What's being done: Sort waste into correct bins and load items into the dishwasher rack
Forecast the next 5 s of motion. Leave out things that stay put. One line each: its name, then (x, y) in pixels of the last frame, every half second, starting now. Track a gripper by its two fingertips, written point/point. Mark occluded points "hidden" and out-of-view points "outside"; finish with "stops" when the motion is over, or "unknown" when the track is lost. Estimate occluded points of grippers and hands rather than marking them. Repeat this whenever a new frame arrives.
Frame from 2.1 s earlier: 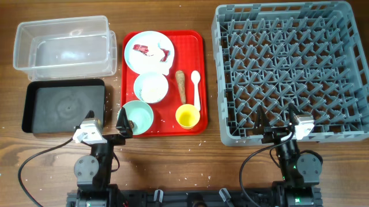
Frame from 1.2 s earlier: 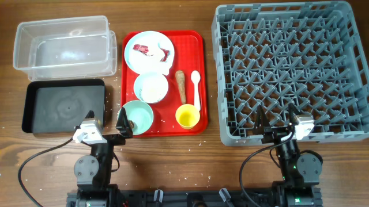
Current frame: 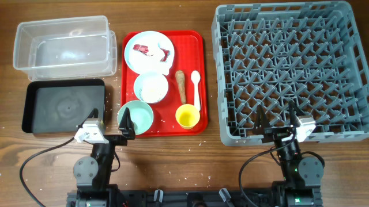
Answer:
red wrapper: (151, 52) (151, 52) (151, 52) (151, 52) (151, 52) (150, 50) (118, 7) hidden (54, 47) stops
white napkin: (158, 58) (158, 58) (158, 58) (158, 58) (159, 58) (155, 54) (119, 24) (92, 48) stops
light blue bowl: (151, 87) (151, 87) (151, 87) (151, 87) (151, 87) (151, 87) (151, 87) (151, 87) (151, 87) (151, 87) (134, 86)
white rice: (152, 90) (152, 90) (152, 90) (152, 90) (152, 90) (152, 90) (152, 90) (152, 90) (152, 90) (152, 91) (133, 89)
robot's left gripper: (97, 109)/(126, 108) (96, 106)/(126, 107) (91, 90)/(122, 88) (109, 14)/(138, 17) (143, 47)/(165, 58) (155, 56)/(155, 56) (108, 20)/(108, 20) (74, 31)/(101, 33) (157, 76)/(179, 75) (168, 89)/(169, 89) (152, 68)/(152, 68)
robot's right gripper: (260, 105)/(289, 101) (259, 104)/(291, 98) (257, 91)/(290, 80) (245, 80)/(272, 71) (240, 84)/(265, 80) stops

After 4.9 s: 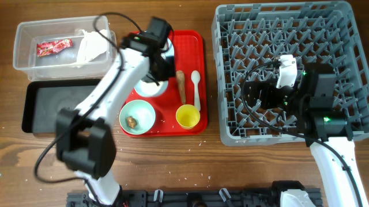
light blue bowl: (151, 82) (91, 94) (76, 94) (69, 84) (69, 87) (75, 88) (103, 66) (126, 59) (142, 73) (157, 88) (157, 88)
white rice: (151, 86) (87, 98) (74, 104) (71, 109) stops
robot's left gripper: (167, 77)/(167, 77) (102, 81)/(102, 81) (87, 87)/(87, 87) (63, 77)/(63, 77) (55, 80)/(55, 80) (59, 84)/(59, 84) (68, 76)/(68, 76) (161, 70)/(161, 70) (155, 86)/(182, 89) (149, 99)/(177, 98) (157, 122)/(159, 122)
robot's right gripper: (242, 84)/(267, 80) (242, 83)/(267, 80) (242, 83)/(267, 80) (242, 84)/(267, 81) (242, 84)/(267, 82) (242, 84)/(267, 82) (242, 84)/(267, 82) (242, 83)/(267, 81) (240, 85)/(264, 85) (239, 88)/(263, 88) (239, 89)/(263, 90)

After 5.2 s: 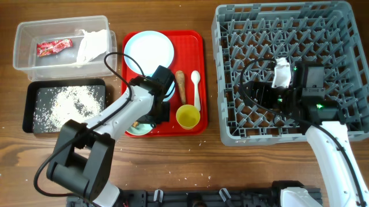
mint green bowl: (138, 118) (115, 111) (80, 100) (93, 92) (125, 104) (142, 117) stops
brown food scrap: (134, 122) hidden (83, 115) (84, 118) (85, 119) (85, 119) (85, 119) (85, 119) hidden hidden hidden
yellow cup: (187, 116) (187, 116) (187, 116) (187, 116) (187, 116) (188, 116) (191, 116) (193, 109) (194, 89) (193, 80) (193, 79)
robot's left gripper: (156, 121)/(156, 121) (132, 103)/(132, 103) (81, 96)/(81, 96) (71, 83)/(71, 83) (144, 109)/(144, 109) (155, 121)/(171, 121) (169, 109)/(184, 109) (187, 102)/(187, 102) (187, 83)/(187, 83) stops
robot's right gripper: (239, 89)/(263, 90) (239, 89)/(263, 90) (239, 89)/(263, 89) (239, 88)/(263, 88) (239, 87)/(263, 88) (239, 87)/(263, 88) (239, 87)/(263, 88) (235, 86)/(257, 85) (206, 86)/(213, 69) (198, 89)/(201, 75) (195, 90)/(197, 78)

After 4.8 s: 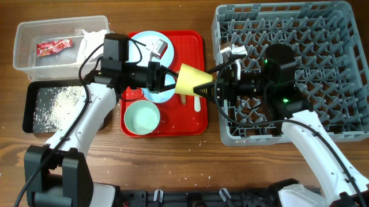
light blue bowl: (159, 87) (159, 87) (159, 87) (159, 87) (159, 87) (159, 87) (159, 87) (159, 87) (171, 69) (222, 35) (240, 23)
yellow cup: (193, 81) (193, 78) (228, 94) (244, 111) (243, 124) (242, 126) stops
robot's left gripper: (187, 81)/(187, 81) (186, 82)/(187, 80) (171, 80)/(176, 77) (157, 84)/(164, 82) (154, 85)/(162, 82) (150, 83)/(161, 81) (99, 74)/(129, 66) (92, 75)/(121, 66) stops
robot's right gripper: (195, 90)/(197, 78) (197, 85)/(200, 75) (224, 76)/(238, 77) (242, 113)/(261, 116) (235, 105)/(256, 108) (230, 93)/(252, 94) (171, 80)/(184, 80) (173, 89)/(176, 90) (190, 69)/(190, 69) (246, 35)/(246, 35) (263, 14)/(263, 14)

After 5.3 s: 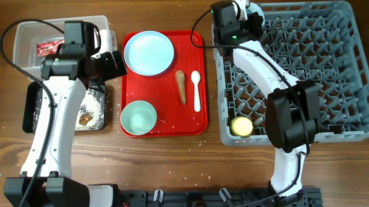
light blue bowl: (250, 16) (250, 15) (250, 14) (246, 14) (237, 14) (233, 14) (233, 16) hidden (248, 18) (245, 20) (239, 31)
robot's right gripper: (262, 19)/(262, 19) (237, 31)/(250, 23) (261, 10)/(277, 20) (254, 17)/(261, 23) (258, 20)/(259, 20) (238, 12)/(251, 22) (239, 26)/(240, 26) (287, 5)/(287, 5) (258, 15)/(259, 15) (256, 16)/(256, 16) (235, 26)/(241, 23)

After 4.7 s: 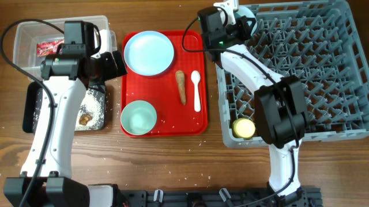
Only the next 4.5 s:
light blue bowl: (243, 22) (235, 37) (231, 43) stops
mint green bowl: (138, 117) (138, 117) (138, 117) (138, 117) (146, 110) (177, 79) hidden (257, 56) (254, 63) (244, 73)
robot's right gripper: (254, 21)/(254, 21) (220, 31)/(235, 23) (183, 42)/(211, 31) (149, 109)/(159, 106) (156, 113)/(157, 113) (207, 75)/(208, 75) (288, 59)/(288, 60) (267, 52)/(267, 52) (264, 57)/(264, 57) (245, 71)/(250, 65)

